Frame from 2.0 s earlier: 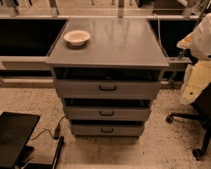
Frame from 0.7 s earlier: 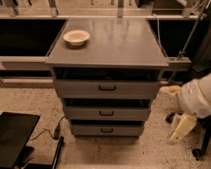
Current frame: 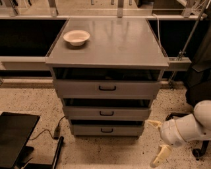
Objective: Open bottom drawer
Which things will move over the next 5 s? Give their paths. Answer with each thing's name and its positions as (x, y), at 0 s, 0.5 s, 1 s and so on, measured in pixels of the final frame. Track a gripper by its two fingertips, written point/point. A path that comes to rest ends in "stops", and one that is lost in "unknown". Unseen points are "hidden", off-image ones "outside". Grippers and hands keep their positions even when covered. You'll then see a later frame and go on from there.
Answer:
robot gripper: (146, 121)/(152, 166) (136, 129)/(141, 168) (135, 133)/(140, 168) (129, 135)/(133, 168) (118, 135)/(114, 168) (120, 133)/(115, 166) (123, 132)/(116, 164) (129, 131)/(122, 164) (135, 127)/(127, 159) (131, 132)/(123, 163) (125, 137)/(115, 166)

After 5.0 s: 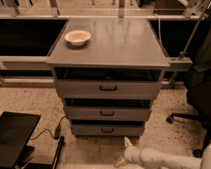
robot gripper: (125, 137)/(115, 166) (124, 141)/(113, 168) (129, 139)/(117, 165) (135, 133)/(121, 156) (138, 121)/(124, 141) (134, 121)/(120, 140) (124, 120)/(110, 137) (124, 120)/(111, 138) (124, 120)/(112, 138) (124, 120)/(113, 137) (123, 121)/(114, 134)

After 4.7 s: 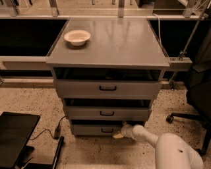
grey drawer with black handle: (107, 124) (107, 125) (107, 125) (107, 126) (107, 127) (107, 128) (107, 129) (107, 131) (107, 133) (107, 134) (107, 135)
robot gripper: (124, 120)/(113, 136) (122, 121)/(115, 133) (120, 122)/(115, 132) (119, 125)/(115, 133) (118, 127)/(114, 134) (118, 128)/(114, 136) (118, 130)/(114, 137) (118, 133)/(115, 140) (118, 135)/(115, 143) (118, 137)/(115, 144) (119, 139)/(115, 146)

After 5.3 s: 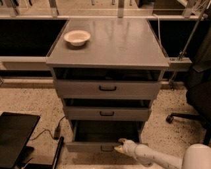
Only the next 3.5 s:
grey drawer with black handle: (107, 136) (107, 138) (107, 139) stops
robot gripper: (119, 140)/(114, 148) (119, 143)/(114, 151) (119, 145)/(114, 153) (119, 147)/(115, 155) (119, 148)/(115, 156) (119, 148)/(115, 156) (120, 147)/(114, 156) (122, 145)/(115, 155)

